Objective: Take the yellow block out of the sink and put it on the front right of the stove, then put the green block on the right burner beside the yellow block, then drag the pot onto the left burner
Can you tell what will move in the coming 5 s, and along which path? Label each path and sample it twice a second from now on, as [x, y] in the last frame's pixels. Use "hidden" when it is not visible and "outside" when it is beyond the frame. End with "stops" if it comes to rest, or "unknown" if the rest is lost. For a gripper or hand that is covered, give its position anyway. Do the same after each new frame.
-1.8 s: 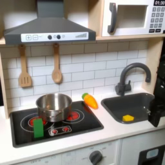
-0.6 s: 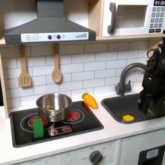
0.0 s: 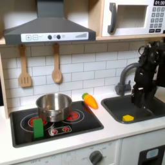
gripper: [142, 101] [141, 102] [137, 100] [132, 96] [129, 95] [129, 97] [129, 97] [129, 98] [129, 105] [128, 110] [128, 114]

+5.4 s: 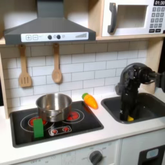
gripper: [128, 117] [127, 119] [127, 119] [126, 117] [126, 116] [126, 115] [127, 113] [125, 111] [126, 110] [128, 114] [128, 118]

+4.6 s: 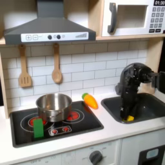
yellow block: [128, 121] [128, 121] [128, 121] [128, 122] [128, 121] [128, 117] [128, 114] [128, 109] [127, 101] [123, 100] [118, 104]
gripper: [128, 115] [128, 119] [128, 120] [128, 119] [128, 119] [129, 115] [128, 110] [129, 104] [129, 94] [123, 96] [118, 99]

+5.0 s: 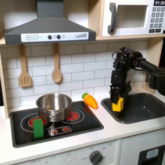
yellow block: [118, 104] [112, 106] [106, 109] [99, 112] [95, 113] [93, 116] stops
gripper: [118, 99] [113, 102] [106, 104] [100, 107] [94, 109] [94, 112] [95, 114] [95, 112] [95, 112] [96, 115] [97, 118]

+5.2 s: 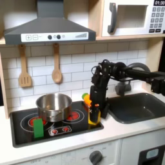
yellow block: [94, 117] [91, 114] [88, 113] [88, 113] [88, 113] [88, 113] [86, 112] stops
gripper: [99, 118] [99, 116] [99, 116] [99, 117] [100, 116] [99, 110] [95, 109] [92, 109] [93, 107] [89, 106] [89, 106]

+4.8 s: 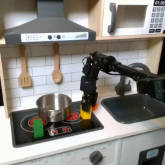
yellow block: [86, 111] [86, 111] [86, 111] [86, 112] [84, 111] [83, 111] [86, 112] [91, 113] [93, 114] stops
gripper: [89, 106] [89, 106] [89, 112] [89, 111] [88, 109] [88, 109] [91, 110] [97, 111] [99, 113] [96, 112] [95, 108]

